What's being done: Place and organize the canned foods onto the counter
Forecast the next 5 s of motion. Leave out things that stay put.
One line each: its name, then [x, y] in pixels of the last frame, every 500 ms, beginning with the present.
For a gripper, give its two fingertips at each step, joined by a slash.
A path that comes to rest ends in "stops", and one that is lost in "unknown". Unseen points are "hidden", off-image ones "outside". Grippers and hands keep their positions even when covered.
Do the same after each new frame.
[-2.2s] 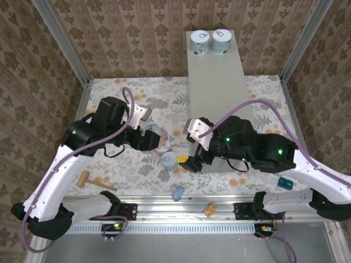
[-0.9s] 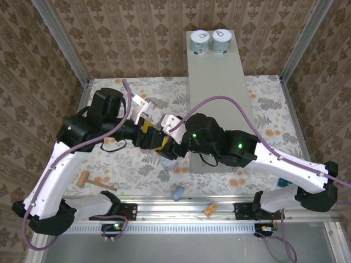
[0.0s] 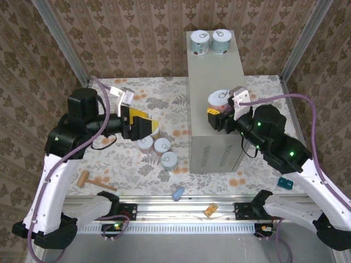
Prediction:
pink can: [219, 102] [223, 107] [227, 110] [230, 101] [231, 82] [227, 69] [227, 67] [227, 67] [226, 62] [224, 58] [224, 56]
robot's left gripper: [147, 116]/[157, 124] [149, 109]/[159, 118] [148, 104]/[158, 114] [149, 103]/[160, 113] [152, 105]/[163, 114] [153, 105]/[164, 114] [155, 104]/[165, 113] [161, 105]/[173, 115] [162, 106]/[175, 115] stops
robot's right gripper: [210, 108]/[227, 98] [213, 112]/[230, 102] [216, 112]/[236, 101] [222, 109]/[240, 101] [226, 81]/[244, 76] [220, 67]/[238, 63] [221, 69]/[243, 64] [223, 74]/[242, 70] [221, 69]/[237, 65] [219, 63]/[234, 60] [219, 62]/[234, 59]

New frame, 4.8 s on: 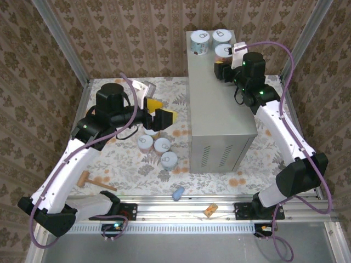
pink can: [145, 144] [145, 144] [145, 144] [145, 144] [145, 144] [145, 144] [146, 143] [148, 141] [147, 138] [143, 131] [146, 120]
robot's left gripper: [163, 105]/[176, 115] [163, 105]/[176, 114] [160, 105]/[174, 114] [147, 112]/[166, 118] [126, 140]/[147, 140] [128, 152]/[148, 151] [133, 148]/[151, 148] [137, 144]/[153, 144] [138, 142]/[152, 143] [132, 139]/[146, 139] [134, 109]/[148, 112]
robot's right gripper: [219, 63]/[234, 59] [218, 63]/[235, 59] [226, 65]/[250, 61] [224, 91]/[249, 82] [187, 127]/[205, 107] [181, 133]/[197, 112] [180, 131]/[196, 111] [180, 132]/[196, 112] [182, 131]/[200, 111] [184, 130]/[201, 110] [189, 125]/[207, 103]

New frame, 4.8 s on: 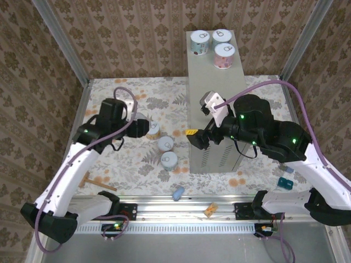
pink can: [140, 122] [155, 116] [169, 110] [181, 105] [182, 105] [188, 103] [195, 102] [198, 100] [199, 98] [206, 88] [211, 79]
robot's left gripper: [131, 123]/[146, 125] [143, 95]/[155, 100] [165, 96]/[174, 103] [173, 103]/[180, 111] [175, 102]/[181, 110] [179, 98]/[187, 110] [185, 97]/[193, 109] [196, 96]/[203, 105] [195, 96]/[204, 104] [199, 85]/[211, 93] [205, 73]/[218, 83]
robot's right gripper: [187, 130]/[204, 108] [192, 122]/[210, 99] [189, 124]/[205, 99] [181, 122]/[195, 96] [180, 117]/[191, 98] [184, 118]/[196, 101] [191, 115]/[205, 102] [192, 113]/[208, 100] [194, 113]/[214, 98] [224, 111]/[250, 100] [239, 113]/[268, 105]

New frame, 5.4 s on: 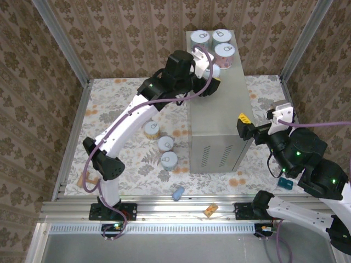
pink can: [211, 77] [210, 77] [207, 72] [204, 67] [202, 62] [203, 60] stops
robot's left gripper: [203, 71]/[217, 81] [200, 72]/[217, 85] [198, 77]/[212, 86] [191, 71]/[204, 80] [194, 62]/[207, 71] [195, 60]/[208, 69] [196, 59]/[209, 68] [195, 60]/[209, 69] stops

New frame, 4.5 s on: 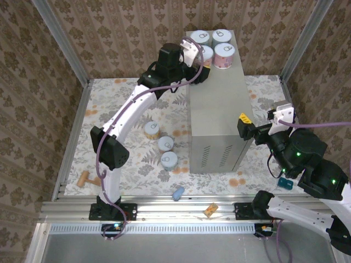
yellow can: [152, 130] [152, 130] [152, 130] [152, 130] [152, 130] [152, 130] [152, 130] [150, 124] [149, 107] [157, 100] [177, 100]
robot's left gripper: [194, 60]/[207, 69] [193, 60]/[208, 70] [175, 73]/[193, 84] [144, 98]/[164, 105] [142, 127]/[161, 130] [142, 134]/[160, 134] [145, 130]/[160, 130] [143, 129]/[156, 129] [140, 106]/[154, 108] [146, 95]/[159, 101] [166, 95]/[176, 105]
robot's right gripper: [242, 113]/[271, 106] [242, 114]/[271, 106] [239, 113]/[268, 105] [227, 115]/[254, 103] [190, 132]/[208, 112] [174, 146]/[188, 123] [173, 147]/[187, 123] [173, 147]/[187, 123] [184, 143]/[200, 120] [207, 138]/[227, 117] [224, 140]/[246, 121]

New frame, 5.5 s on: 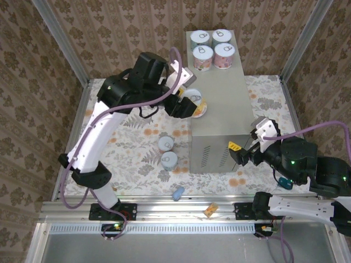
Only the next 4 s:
yellow can: [195, 103] [207, 100] [211, 102] [212, 102] [212, 102] [212, 101] [223, 91] [224, 90] [230, 82]
robot's left gripper: [185, 97]/[195, 108] [197, 94]/[207, 106] [205, 94]/[215, 108] [207, 91]/[220, 110] [180, 87]/[194, 105] [162, 90]/[177, 106] [159, 91]/[174, 106] [158, 91]/[173, 105] [157, 90]/[171, 103]
robot's right gripper: [230, 142]/[252, 123] [232, 143]/[254, 125] [231, 144]/[253, 126] [228, 141]/[250, 123] [208, 124]/[233, 108] [206, 107]/[231, 98] [219, 102]/[239, 97] [217, 99]/[241, 92] [223, 89]/[242, 85]

